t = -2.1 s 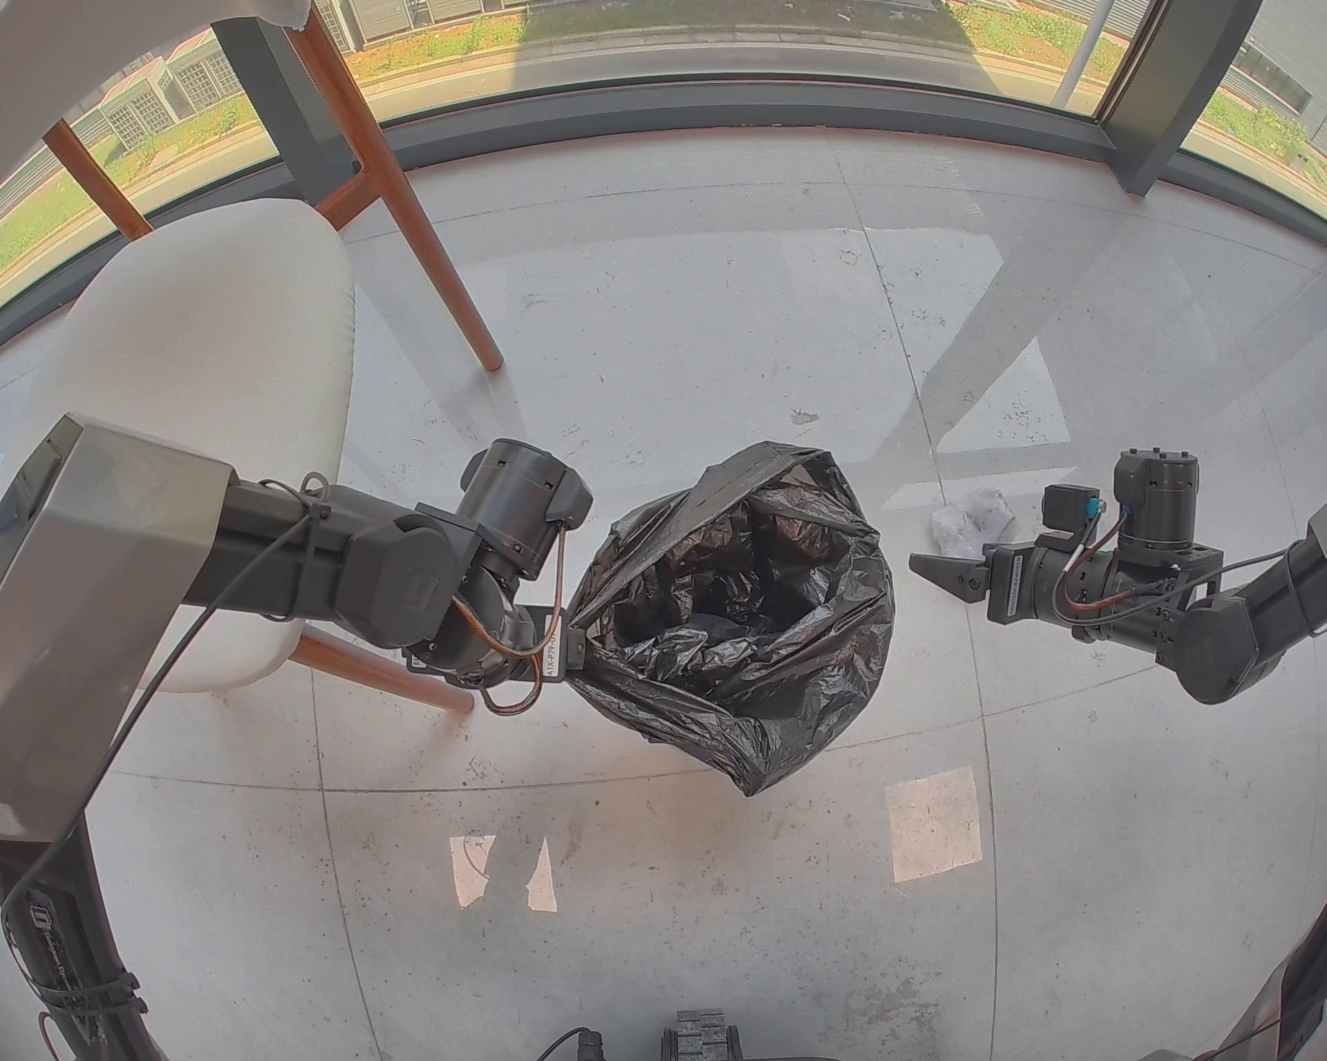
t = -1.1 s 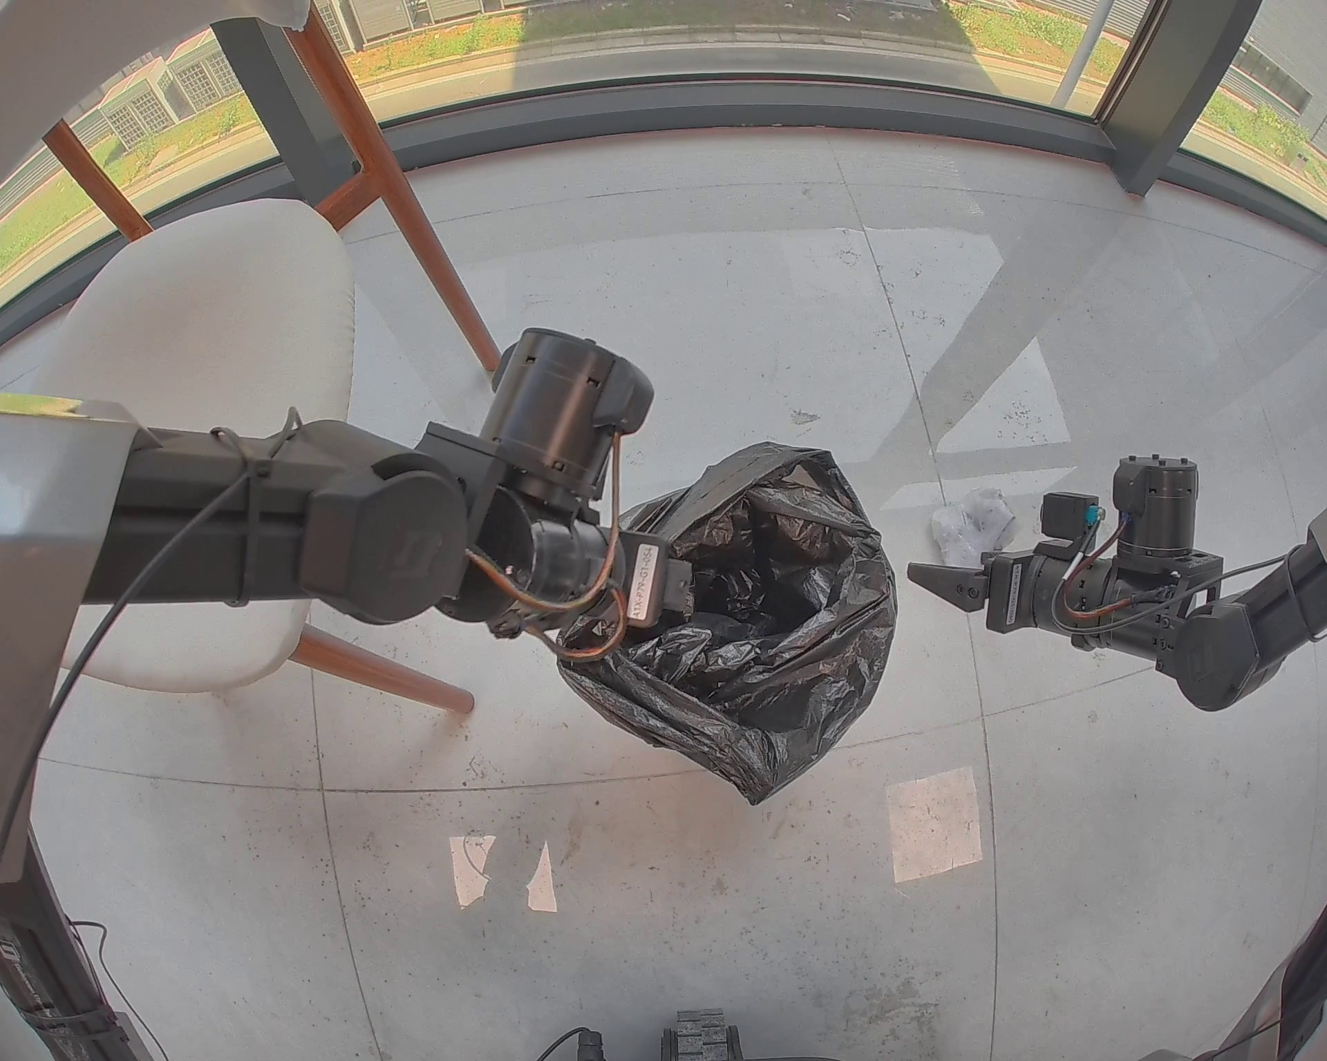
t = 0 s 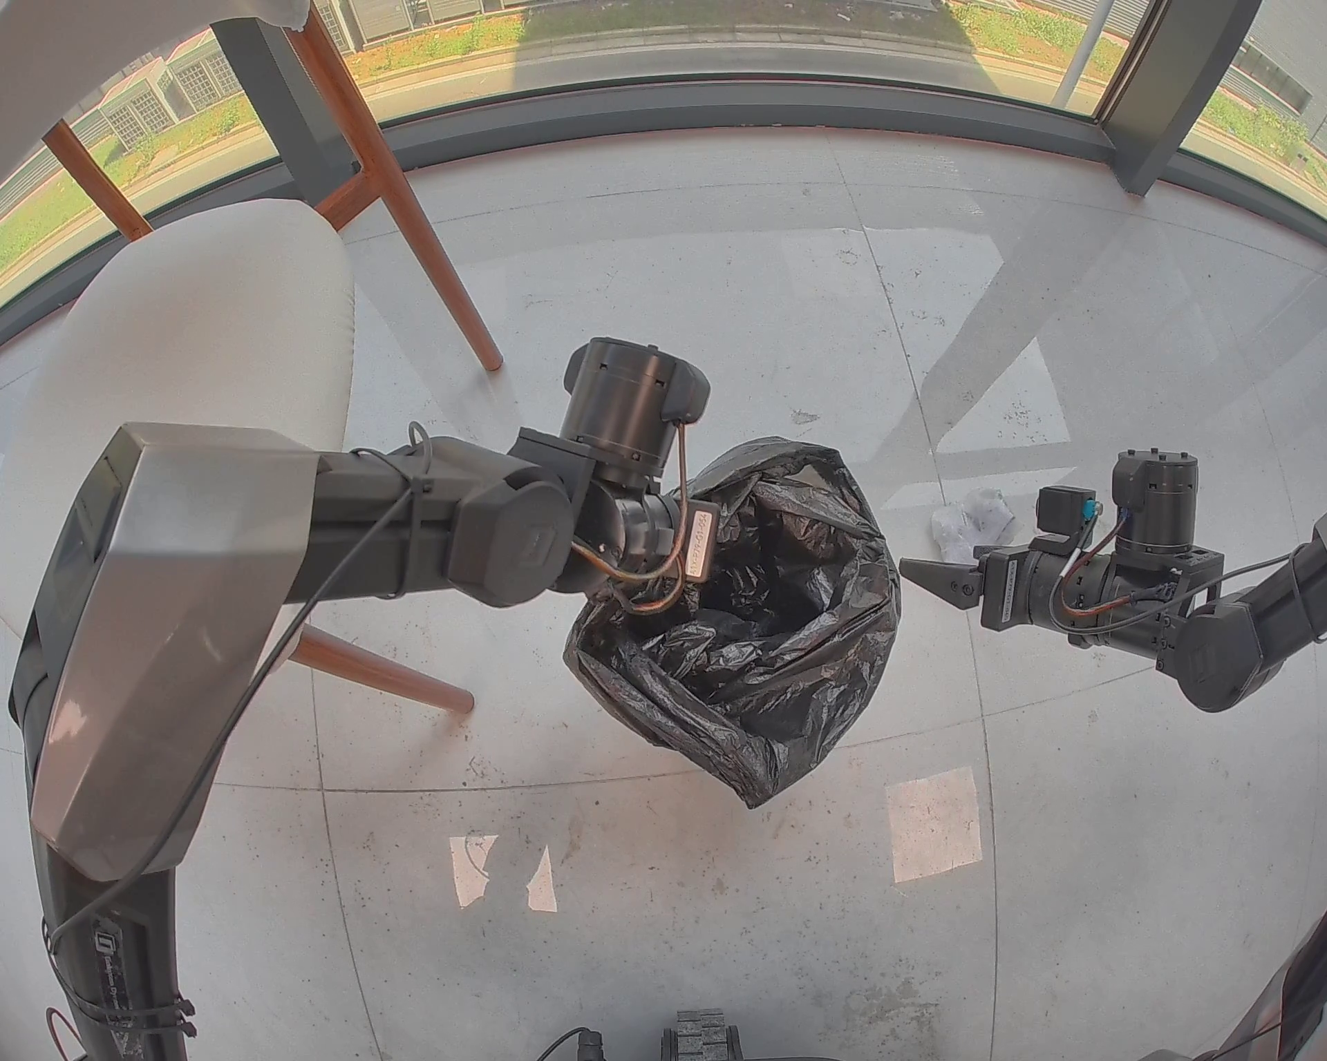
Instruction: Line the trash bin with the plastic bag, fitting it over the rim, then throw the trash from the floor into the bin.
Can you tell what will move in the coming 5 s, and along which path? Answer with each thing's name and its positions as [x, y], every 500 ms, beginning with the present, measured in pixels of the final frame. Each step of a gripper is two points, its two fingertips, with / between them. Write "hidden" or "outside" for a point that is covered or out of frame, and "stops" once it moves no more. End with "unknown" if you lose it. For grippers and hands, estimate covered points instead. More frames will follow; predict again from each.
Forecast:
black plastic bag: [738, 620] [730, 603] [732, 609] [732, 609] [732, 609] [732, 609] [731, 616] [732, 627] [732, 628] [715, 630] [653, 635]
crumpled white trash: [972, 537] [972, 537] [972, 537] [972, 537] [972, 537] [972, 537] [972, 537] [972, 537] [972, 537] [962, 538] [923, 543]
robot's left gripper: [651, 527]/[657, 527] [577, 460]/[583, 460] [501, 504]/[616, 517] [545, 618]/[671, 641] [581, 638]/[705, 664] [635, 664]/[640, 665] [540, 686]/[545, 688] [495, 675]/[574, 693] [438, 613]/[573, 634] [467, 480]/[611, 473] [421, 436]/[561, 421]
robot's right gripper: [904, 571]/[975, 559] [898, 574]/[970, 561] [904, 584]/[975, 569] [902, 593]/[973, 577] [902, 595]/[973, 579] [903, 593]/[974, 578] [906, 590]/[976, 575] [917, 584]/[987, 570] [970, 572]/[1036, 575] [1036, 573]/[1098, 582] [1013, 526]/[1077, 539]

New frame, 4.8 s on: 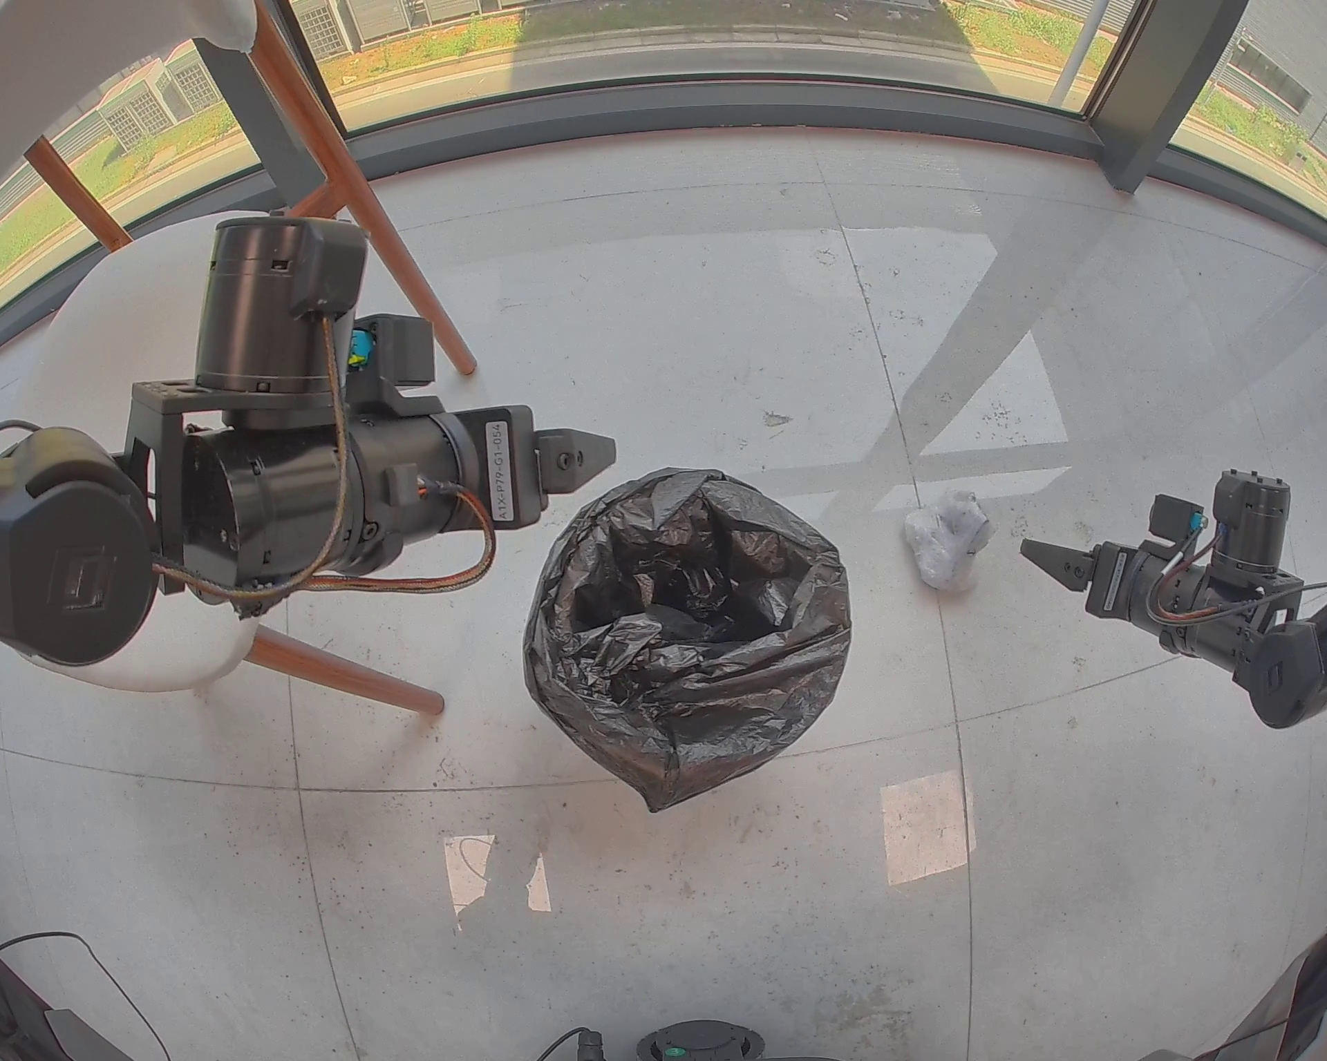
black plastic bag: [688, 632] [599, 640] [596, 691] [595, 708] [595, 705] [595, 702] [595, 699] [597, 697] stops
crumpled white trash: [945, 541] [889, 547] [888, 584] [879, 598] [824, 609] [744, 630] [663, 651] [629, 664] [628, 673] stops
robot's left gripper: [456, 460]/[599, 449] [357, 376]/[491, 348] [336, 374]/[467, 345] [334, 410]/[465, 388] [329, 409]/[460, 385] [316, 428]/[447, 407] [312, 429]/[444, 416] [327, 386]/[459, 371] [198, 435]/[311, 419] [46, 738]/[122, 745] [60, 878]/[155, 926]
robot's right gripper: [1027, 551]/[1090, 562] [977, 522]/[1042, 533] [906, 574]/[973, 573] [881, 593]/[932, 585] [904, 568]/[909, 568] [880, 491]/[885, 493] [697, 642]/[706, 640] [746, 555]/[842, 549] [1163, 485]/[1220, 519] [1273, 764]/outside [1242, 879]/[1315, 846]

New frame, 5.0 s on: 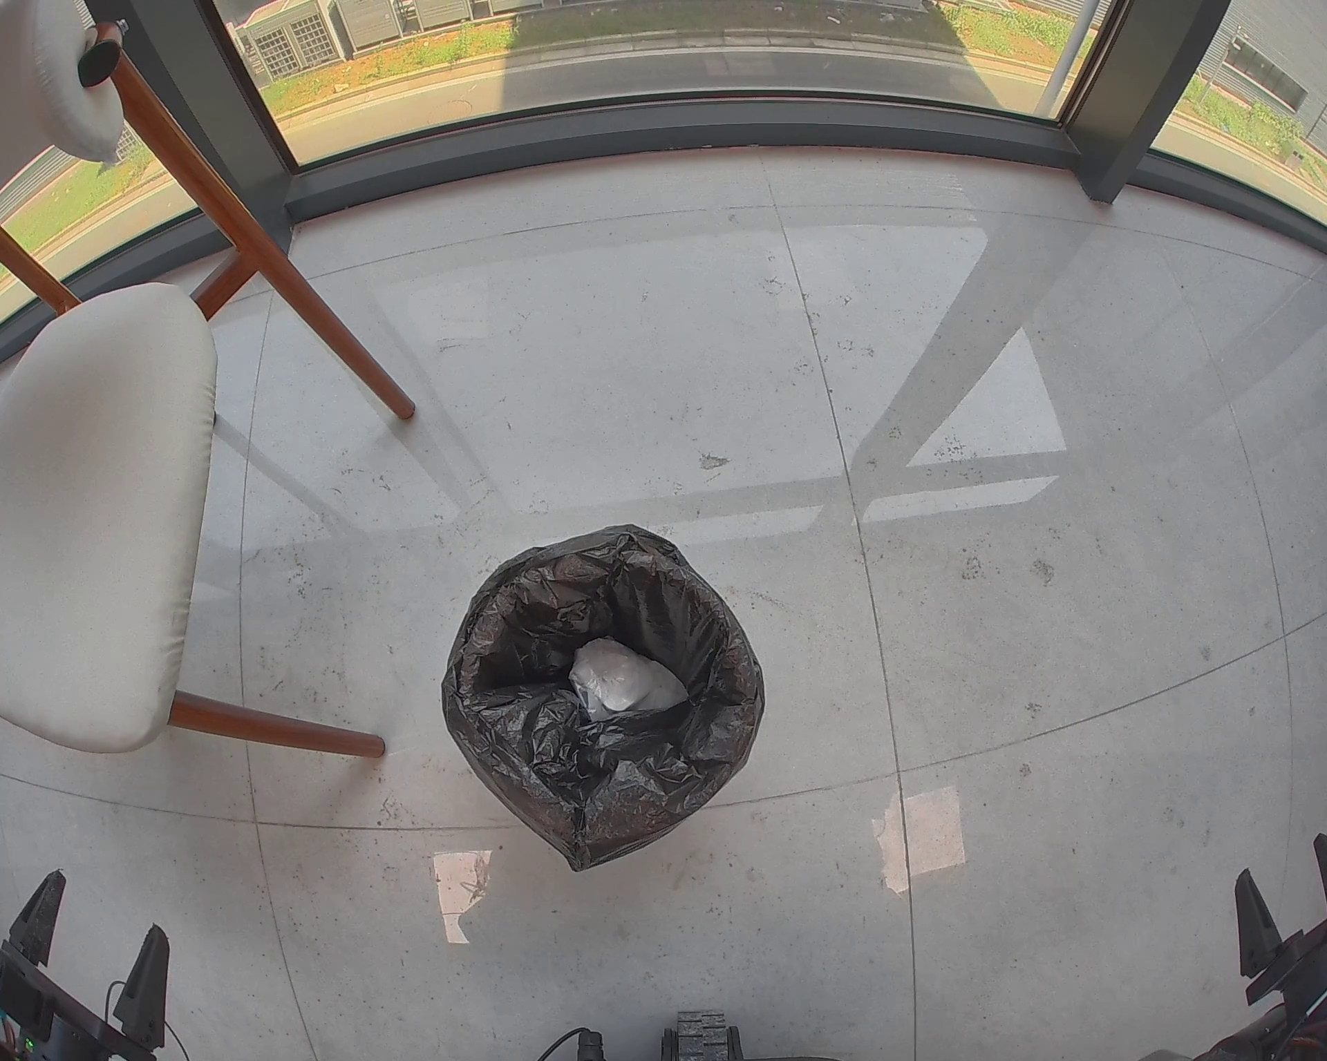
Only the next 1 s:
robot's right gripper: [1242, 879]/[1315, 846] [1227, 903]/[1299, 847] [1248, 887]/[1318, 841]

